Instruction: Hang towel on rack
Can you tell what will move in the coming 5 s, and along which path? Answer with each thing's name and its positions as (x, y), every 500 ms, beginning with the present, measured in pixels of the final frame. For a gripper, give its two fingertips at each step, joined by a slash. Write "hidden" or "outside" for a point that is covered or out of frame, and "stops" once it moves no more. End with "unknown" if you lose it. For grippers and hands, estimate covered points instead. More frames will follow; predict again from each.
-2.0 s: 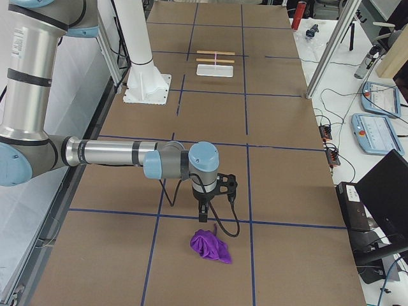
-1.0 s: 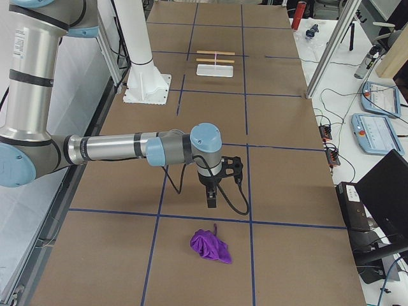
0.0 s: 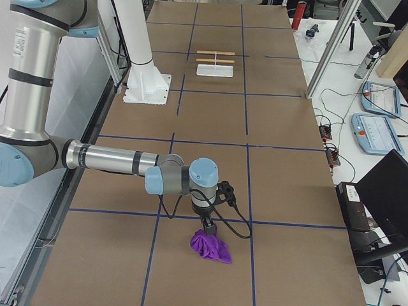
purple towel: (210, 246) (210, 246) (211, 246) (215, 237) (235, 206) (241, 166) (247, 126) (244, 98) (234, 79) (232, 74) (232, 72)
robot's left gripper: outside outside outside outside outside outside (253, 14)/(252, 17) (241, 33)/(246, 34) (235, 53)/(243, 53) (233, 60)/(244, 59) (233, 61)/(244, 60)
robot's right gripper: (200, 210)/(207, 230) (199, 217)/(207, 235) (199, 228)/(206, 240) (206, 231)/(206, 232) (237, 196)/(238, 197) (257, 151)/(258, 152) (255, 114)/(256, 114) (240, 85)/(241, 85) (230, 66)/(231, 66) (228, 60)/(229, 61) (228, 60)/(229, 60)

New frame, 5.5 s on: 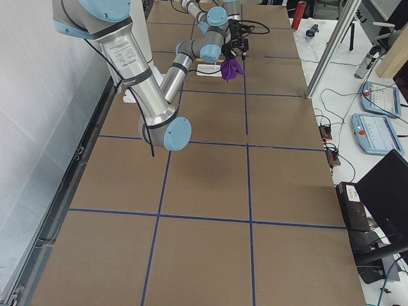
purple towel: (231, 69) (231, 69) (232, 70) (233, 72) (233, 73) (228, 70) (226, 61) stops
robot's left gripper: (233, 62)/(243, 61) (233, 64)/(240, 63) (236, 64)/(237, 64) (236, 63)/(237, 63) (238, 60)/(238, 60) (233, 54)/(233, 54) (228, 47)/(228, 47) (230, 42)/(230, 42) (231, 43)/(231, 43) (229, 39)/(232, 41) (233, 24)/(231, 29)
robot's right gripper: (228, 59)/(228, 59) (227, 59)/(228, 59) (227, 59)/(228, 59) (228, 61)/(229, 61) (225, 65)/(232, 73) (228, 84)/(238, 96) (239, 113)/(251, 124) (246, 131)/(260, 142) (247, 133)/(261, 144) (247, 136)/(260, 149) (240, 167)/(251, 185)

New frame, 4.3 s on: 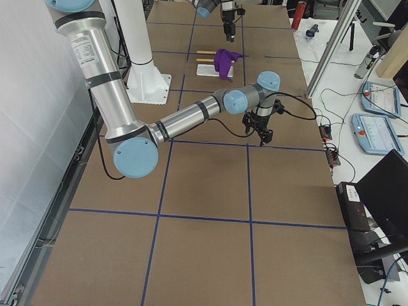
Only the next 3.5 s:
robot's left gripper: (229, 41)/(232, 42) (231, 30)/(231, 34) (237, 6)/(233, 12) outside outside outside stops
robot's right gripper: (247, 133)/(261, 145) (244, 155)/(255, 171) (224, 193)/(232, 215) (218, 199)/(221, 222) (220, 196)/(222, 219) stops

